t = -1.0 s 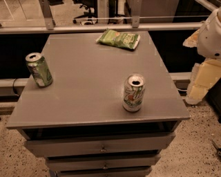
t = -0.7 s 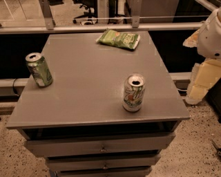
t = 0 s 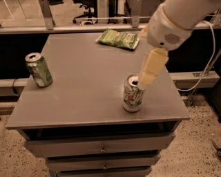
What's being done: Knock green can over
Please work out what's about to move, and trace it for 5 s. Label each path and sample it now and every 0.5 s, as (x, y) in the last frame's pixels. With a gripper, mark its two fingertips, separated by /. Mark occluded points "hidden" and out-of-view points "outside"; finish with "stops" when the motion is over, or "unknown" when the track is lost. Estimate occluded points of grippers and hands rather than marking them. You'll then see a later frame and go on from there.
green can: (39, 70) (39, 70) (39, 70) (39, 70) (39, 70) (39, 70) (39, 70) (39, 70) (42, 68) (63, 59) (81, 55)
robot gripper: (142, 87)/(138, 36) (117, 79)/(116, 34) (115, 79)/(113, 34) (89, 78)/(90, 36) (63, 76)/(66, 39) (42, 77)/(48, 43) (31, 82)/(41, 49) (30, 76)/(37, 58) (33, 73)/(40, 59) (55, 64)/(60, 51) (74, 60)/(78, 47)

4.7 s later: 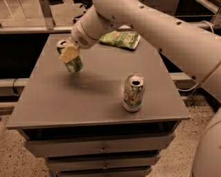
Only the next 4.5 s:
green can: (70, 56) (86, 54) (103, 52) (107, 59) (106, 63) (104, 65) (100, 67) (98, 69) stops
robot gripper: (62, 60)/(67, 48) (80, 60)/(83, 47) (98, 59)/(99, 46) (102, 66)/(103, 52) (100, 71)/(101, 56) (98, 76)/(99, 58) (99, 80)/(101, 53) (102, 79)/(105, 46) (116, 66)/(123, 33) (127, 57)/(137, 24)

